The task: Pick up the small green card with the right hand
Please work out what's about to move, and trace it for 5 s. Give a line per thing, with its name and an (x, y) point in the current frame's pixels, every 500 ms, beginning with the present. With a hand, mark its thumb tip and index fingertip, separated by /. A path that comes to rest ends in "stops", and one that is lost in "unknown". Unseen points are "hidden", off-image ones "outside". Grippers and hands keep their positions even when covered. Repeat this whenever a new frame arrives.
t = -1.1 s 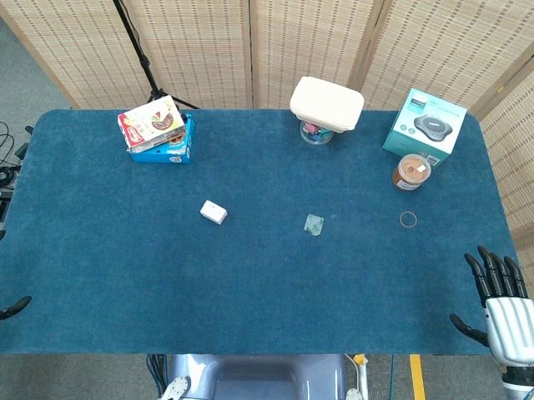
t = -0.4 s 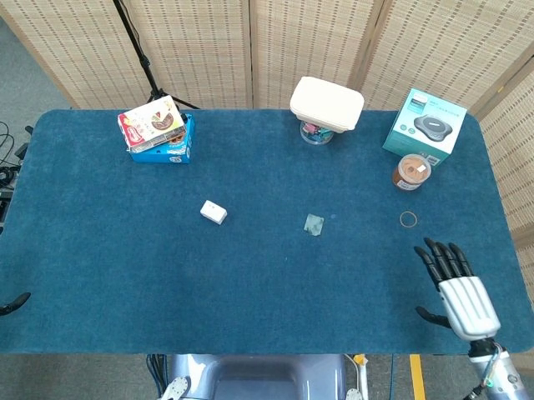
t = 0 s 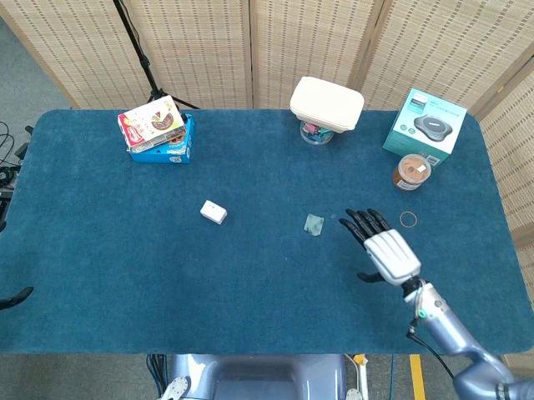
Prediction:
left robot hand: (33, 288)/(5, 223) (38, 284)/(13, 219) stops
right robot hand: (359, 275)/(340, 220) (322, 251)/(306, 202) (307, 245)/(291, 198) (314, 238)/(297, 194) (313, 239)/(296, 195) (312, 236)/(298, 192) (313, 232)/(301, 194) (314, 231)/(304, 200) (315, 229)/(308, 209) (316, 226)/(311, 214) (316, 225)/(314, 217)

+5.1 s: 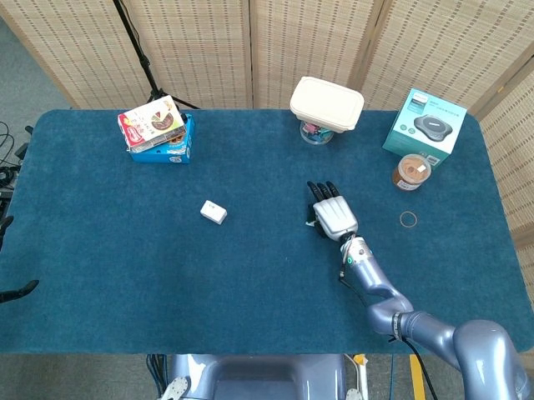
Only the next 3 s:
small green card: (315, 223) (315, 223) (315, 223) (317, 217) (326, 203) (344, 205) (382, 231)
right robot hand: (316, 224)/(315, 217) (316, 224)/(315, 218) (316, 223)/(315, 218) (322, 216)/(320, 210) (331, 202)/(330, 197) (349, 200)/(347, 164) (389, 224)/(389, 166)

